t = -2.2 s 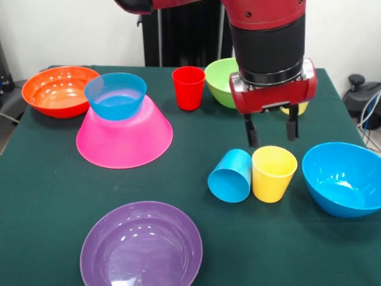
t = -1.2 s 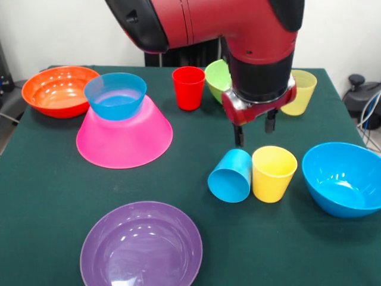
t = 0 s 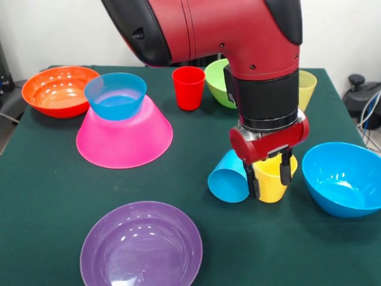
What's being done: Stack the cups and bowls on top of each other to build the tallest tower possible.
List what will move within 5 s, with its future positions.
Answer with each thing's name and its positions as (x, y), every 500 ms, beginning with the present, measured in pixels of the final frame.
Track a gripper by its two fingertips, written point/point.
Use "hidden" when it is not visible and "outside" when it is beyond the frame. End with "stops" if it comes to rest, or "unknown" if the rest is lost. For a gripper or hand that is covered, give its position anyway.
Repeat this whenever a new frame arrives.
bright yellow cup: (273, 173) (273, 173) (280, 167) (283, 169) (294, 174) (293, 170) (285, 142) (240, 95) (174, 66) (142, 70) (160, 76)
large blue bowl: (346, 179) (346, 179) (346, 179) (350, 181) (364, 186) stops
gripper: (284, 185)/(262, 195) (284, 172)/(263, 182) (288, 167)/(268, 177) (288, 173)/(268, 183) (278, 185)/(278, 185) (278, 184)/(278, 184) (269, 152)/(269, 152) (214, 94)/(214, 94) (140, 59)/(140, 59) (121, 77)/(121, 77) (144, 78)/(144, 78)

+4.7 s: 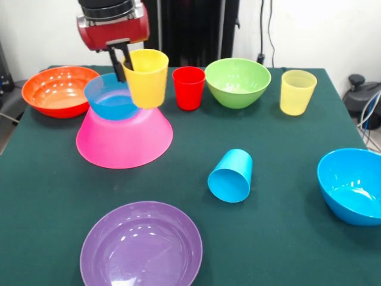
bright yellow cup: (146, 78) (170, 74) (189, 78) (220, 105) (231, 122) (226, 131) (220, 140) (219, 141) (219, 126) (217, 116) (215, 122)
blue cup: (231, 176) (231, 176) (231, 176) (231, 176) (231, 176) (231, 176) (231, 176) (231, 176) (252, 179) (272, 180) (276, 180)
gripper: (127, 80)/(127, 80) (151, 77)/(151, 77) (169, 80)/(169, 80) (200, 105)/(200, 105) (217, 128)/(217, 128) (213, 135)/(213, 135) (203, 144)/(203, 144) (201, 145)/(201, 145) (205, 132)/(205, 132) (203, 118)/(203, 118) (200, 122)/(200, 122)

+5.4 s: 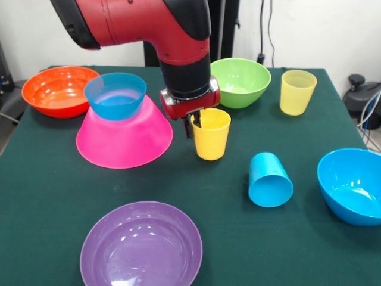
blue cup: (270, 180) (240, 178) (219, 173) (217, 173) (224, 175) (235, 177) (236, 177) (232, 177) (228, 176) stops
gripper: (196, 136)/(196, 136) (198, 142)/(198, 143) (204, 142)/(185, 148) (203, 141)/(183, 147) (201, 135)/(179, 141) (194, 126)/(171, 131) (203, 126)/(179, 131) (251, 136)/(226, 143) (315, 146)/(289, 154) (337, 166)/(312, 174) (310, 189)/(285, 194)

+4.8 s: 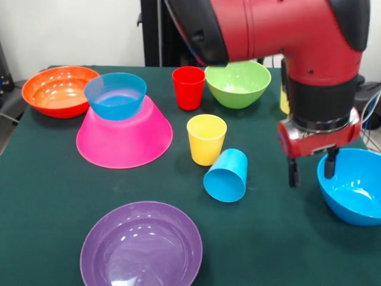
gripper: (327, 178)/(302, 184) (298, 196)/(275, 201) (305, 207)/(280, 212) (351, 203)/(323, 208) (358, 204)/(329, 209) (330, 209)/(305, 213) (320, 208)/(296, 212) (325, 203)/(301, 207) (347, 195)/(320, 200) (357, 187)/(328, 192) (353, 190)/(325, 194)

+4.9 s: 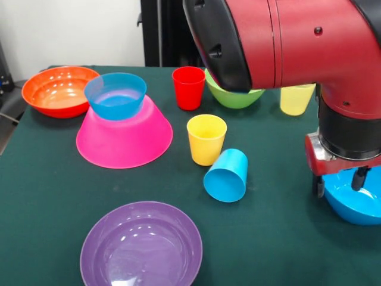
large blue bowl: (364, 187) (364, 187) (364, 187) (365, 186) (368, 188) (379, 200) (380, 205) (378, 188) (327, 124) (213, 66) (114, 46)
gripper: (353, 190)/(325, 194) (350, 197)/(323, 201) (355, 202)/(329, 207) (353, 202)/(329, 206) (353, 213)/(329, 216) (351, 219)/(349, 219) (351, 219)/(351, 219) (340, 191)/(340, 191) (274, 119)/(274, 119) (170, 68)/(170, 68) (69, 49)/(69, 49)

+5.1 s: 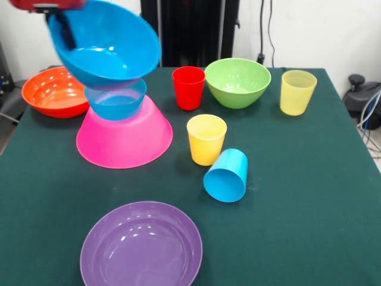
large blue bowl: (104, 44) (108, 46) (112, 49) (112, 53) (117, 59) (127, 64) (130, 62) (123, 58) (112, 54) (117, 62) (124, 69)
gripper: (74, 49)/(74, 49) (62, 56)/(62, 56) (81, 58)/(81, 58) (83, 57)/(83, 57) (87, 70)/(87, 70) (98, 78)/(98, 78) (104, 77)/(104, 77) (98, 73)/(98, 73) (86, 66)/(86, 66) (89, 74)/(89, 74) (101, 83)/(101, 83)

